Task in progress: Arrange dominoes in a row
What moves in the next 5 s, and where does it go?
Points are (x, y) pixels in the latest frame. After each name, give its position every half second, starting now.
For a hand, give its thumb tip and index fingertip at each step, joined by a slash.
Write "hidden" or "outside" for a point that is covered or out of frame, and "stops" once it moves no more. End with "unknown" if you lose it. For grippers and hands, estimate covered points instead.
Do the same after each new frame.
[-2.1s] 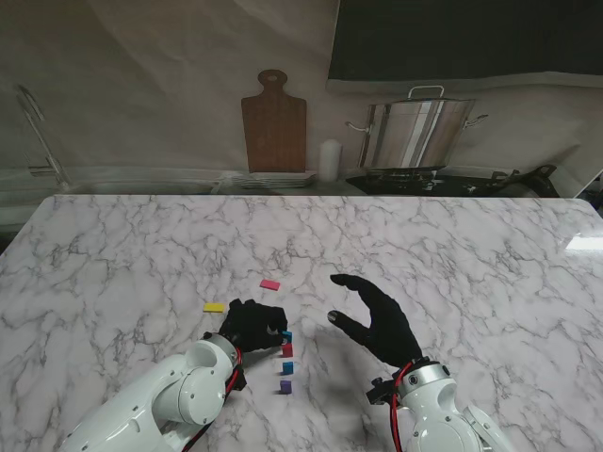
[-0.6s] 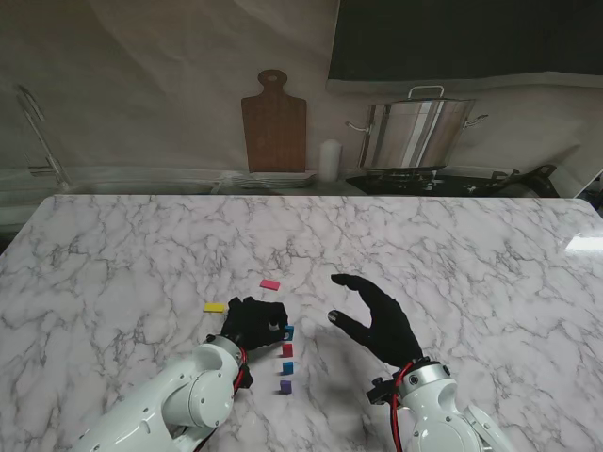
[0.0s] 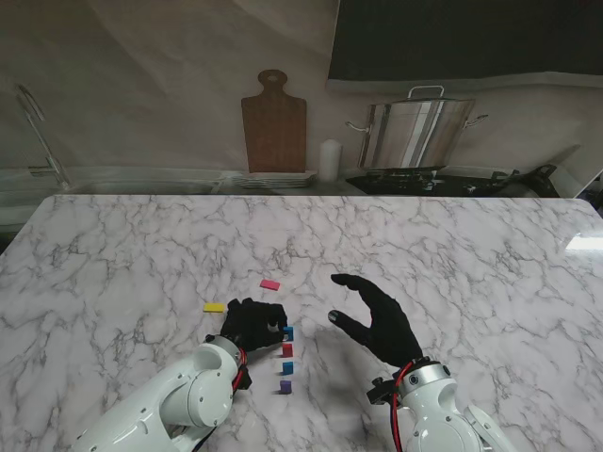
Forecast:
left hand: (285, 336)/(284, 326) (283, 337)/(284, 325) (274, 335)/(278, 322) (262, 317)/(267, 300) (259, 301)/(267, 281) (265, 292)/(275, 273) (266, 292)/(275, 279) (263, 296)/(274, 284) stops
right hand: (331, 315)/(333, 277) (331, 315)/(333, 277) (331, 315)/(333, 277) (332, 315)/(334, 277) (336, 313)/(337, 276) stops

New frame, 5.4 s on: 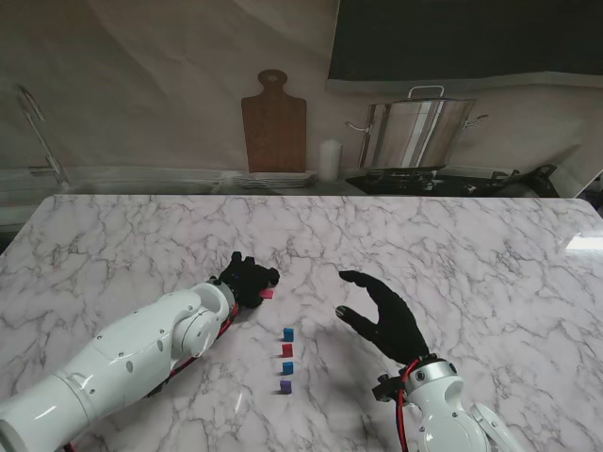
pink domino: (265, 294) (263, 296) (262, 297) (261, 298) (260, 297) (261, 295) (265, 293) (269, 292) (269, 290) (271, 289) (278, 293)
left hand: (260, 300)/(273, 284) (259, 302)/(271, 285) (259, 303)/(269, 289) (259, 303)/(267, 293) (259, 301)/(263, 293) (260, 299)/(263, 289) (266, 297)/(267, 288) (269, 296)/(270, 286) (269, 294)/(270, 284) (272, 294)/(273, 281) (278, 297)/(279, 285)

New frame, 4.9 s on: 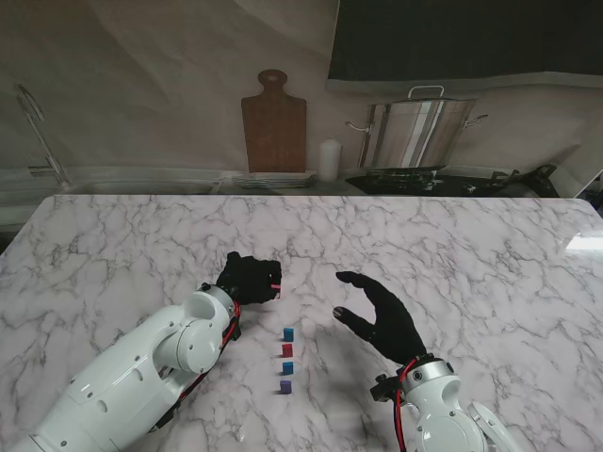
pink domino: (275, 290) (285, 300) (288, 305) (290, 311) (291, 315) (290, 316) stops
left hand: (275, 295)/(276, 282) (286, 304)/(286, 292) (289, 309)/(289, 297) (291, 315)/(291, 303) (292, 318)/(292, 306) (291, 320)/(291, 307) (289, 320)/(289, 308) stops

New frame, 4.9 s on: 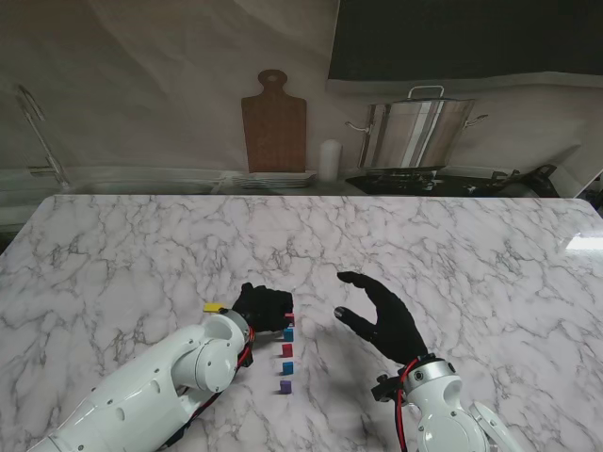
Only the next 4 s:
left hand: (288, 324)/(289, 312) (287, 324)/(289, 312) (286, 323)/(288, 311) (284, 323)/(286, 311) (277, 322)/(279, 309) (259, 316)/(260, 298) (228, 307)/(230, 288) (217, 310)/(222, 292) (214, 312)/(219, 295)

